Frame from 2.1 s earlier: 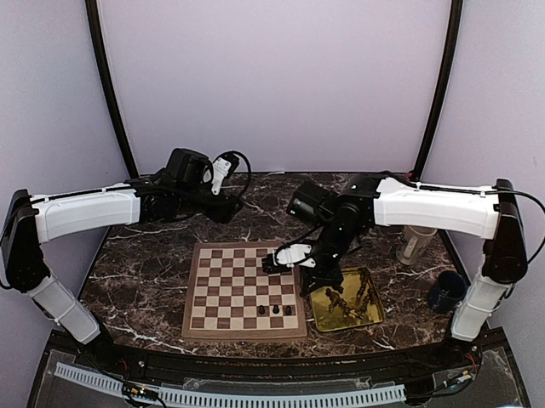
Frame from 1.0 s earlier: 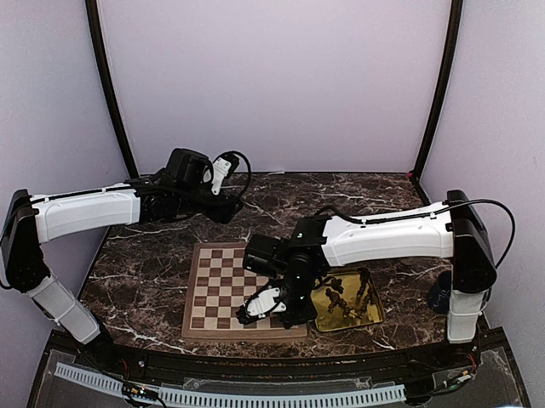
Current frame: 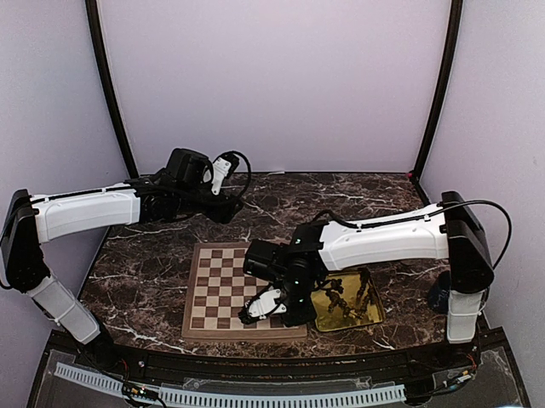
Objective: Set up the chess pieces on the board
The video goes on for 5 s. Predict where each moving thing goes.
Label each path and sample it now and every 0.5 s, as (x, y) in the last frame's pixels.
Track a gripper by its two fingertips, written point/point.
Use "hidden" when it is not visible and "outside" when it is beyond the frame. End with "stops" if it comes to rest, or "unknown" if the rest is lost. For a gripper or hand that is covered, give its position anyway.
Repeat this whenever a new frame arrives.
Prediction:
dark chess bishop: (361, 291) (361, 291) (361, 291) (361, 291) (361, 291) (355, 286) (331, 261) (290, 262) (269, 287) stops
robot's left gripper: (222, 195)/(241, 205) (222, 195)/(241, 205) (222, 194)/(240, 205) (223, 196)/(242, 207) (224, 198)/(243, 209) (225, 198)/(243, 209) (225, 199)/(243, 210) (200, 179)/(220, 185) (201, 177)/(221, 184) (246, 196)/(257, 204) (263, 254)/(272, 265)
robot's right gripper: (290, 326)/(287, 317) (291, 324)/(287, 312) (325, 283)/(324, 270) (363, 283)/(366, 271) (362, 287)/(364, 278) (361, 289)/(362, 286) (339, 261)/(340, 258) (289, 264)/(289, 260) (275, 281)/(274, 267) (340, 246)/(344, 231) (346, 247)/(351, 233)

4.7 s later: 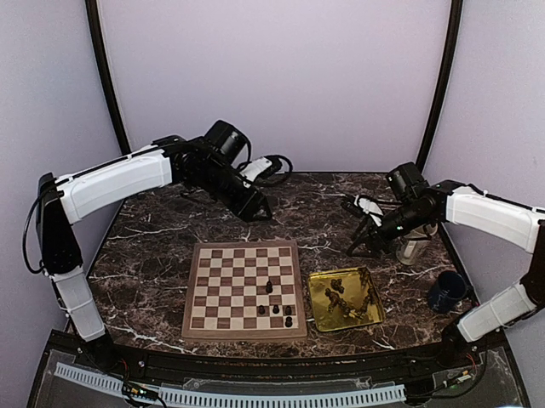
dark chess bishop: (269, 287) (269, 287) (269, 287) (268, 287) (268, 287) (255, 290) (230, 299) (222, 314) (222, 319) stops
robot's left gripper: (260, 209)/(270, 218) (264, 264)/(273, 277) (267, 272)/(274, 284) (267, 278)/(271, 286) (265, 283)/(269, 289) (254, 284)/(256, 288) (219, 298)/(222, 302) (220, 309)/(222, 313) (220, 315)/(222, 319) (219, 311)/(224, 319) (222, 305)/(229, 316)

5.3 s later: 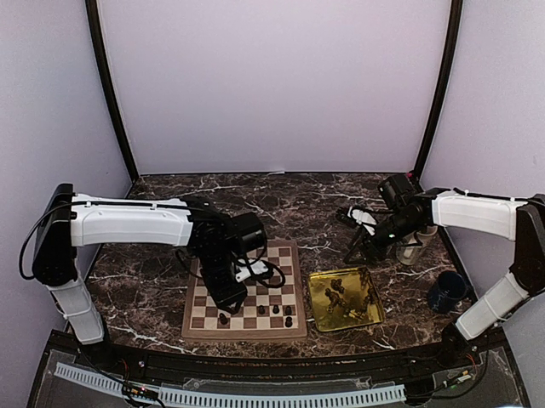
dark chess knight: (364, 280) (364, 280) (364, 280) (364, 280) (364, 280) (364, 279) (350, 263) (310, 269) (281, 294) (277, 321) (275, 322)
robot's left gripper: (230, 304)/(235, 313) (231, 311)/(236, 318) (246, 217)/(256, 228) (231, 178)/(261, 197) (224, 184)/(254, 202) (233, 186)/(259, 206) (236, 187)/(261, 207) (212, 175)/(241, 187) stops
robot's right gripper: (346, 261)/(350, 248) (345, 262)/(350, 249) (353, 244)/(357, 229) (366, 261)/(371, 248) (366, 275)/(371, 266) (364, 279)/(367, 274) (358, 276)/(359, 272) (311, 260)/(311, 255) (276, 308)/(274, 303) (277, 322)/(275, 317) (276, 322)/(274, 317)

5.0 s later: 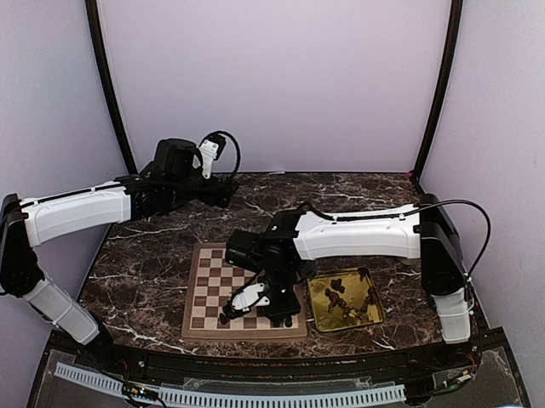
dark chess pawn: (362, 272) (362, 272) (362, 272) (362, 272) (362, 272) (362, 272) (362, 272) (357, 271) (321, 258) (269, 273) (253, 303)
robot's left gripper: (208, 172)/(238, 185) (210, 173)/(239, 185) (210, 173)/(239, 186) (212, 175)/(241, 188) (215, 177)/(242, 191) (215, 179)/(242, 192) (217, 181)/(244, 194) (219, 183)/(245, 197) (215, 182)/(243, 195) (204, 178)/(234, 188) (198, 175)/(229, 183)
robot's right gripper: (276, 323)/(274, 317) (277, 324)/(274, 314) (283, 294)/(280, 278) (345, 266)/(348, 256) (361, 266)/(365, 259) (362, 270)/(366, 264) (363, 273)/(366, 269) (361, 275)/(363, 272) (322, 258)/(322, 254) (269, 273)/(269, 268) (251, 308)/(250, 303)

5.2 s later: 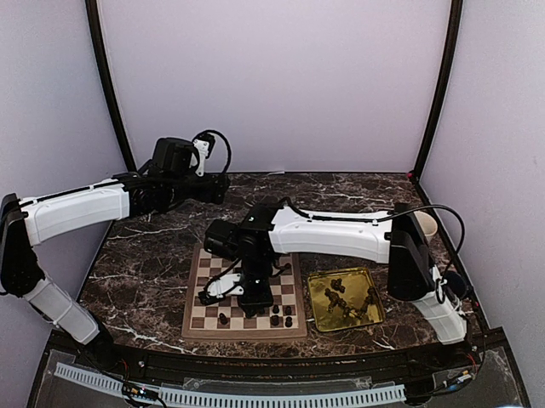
dark chess pawn: (347, 312) (347, 312) (347, 312) (347, 312) (347, 312) (347, 312) (340, 305) (311, 290) (280, 287) (275, 294) (275, 294)
robot's left gripper: (198, 174)/(228, 182) (199, 175)/(229, 183) (199, 175)/(230, 183) (201, 175)/(231, 184) (208, 178)/(236, 188) (210, 179)/(237, 190) (211, 179)/(238, 190) (212, 179)/(239, 190) (204, 174)/(233, 184) (203, 172)/(233, 182) (232, 178)/(249, 188)
robot's right gripper: (251, 315)/(250, 310) (252, 314)/(251, 307) (247, 313)/(246, 301) (280, 267)/(280, 255) (345, 292)/(346, 281) (347, 314)/(346, 303) (345, 314)/(344, 309) (308, 278)/(307, 273) (275, 290)/(275, 285) (276, 296)/(275, 286) (335, 235)/(338, 223)

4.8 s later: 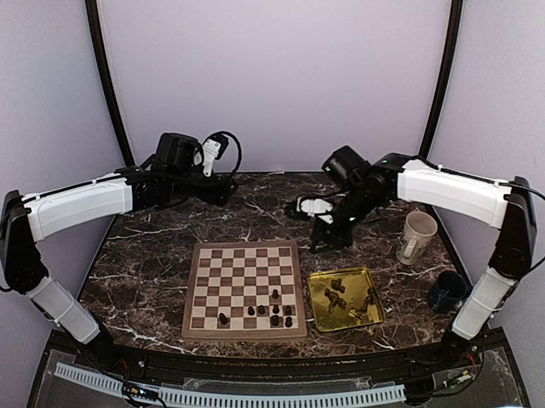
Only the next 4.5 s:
dark chess pawn: (275, 294) (275, 294) (275, 294) (274, 293) (273, 291) (248, 288) (236, 304) stops
robot's left gripper: (214, 176)/(237, 187) (268, 235)/(278, 250) (273, 271)/(282, 285) (271, 285)/(278, 297) (272, 288)/(274, 292) (248, 285)/(250, 289) (235, 302)/(237, 306) (236, 305)/(238, 309) stops
robot's right gripper: (311, 253)/(312, 241) (347, 226)/(352, 216) (345, 224)/(351, 215) (344, 227)/(350, 217) (344, 228)/(350, 218) (344, 230)/(350, 220) (344, 233)/(350, 223) (344, 235)/(349, 224) stops

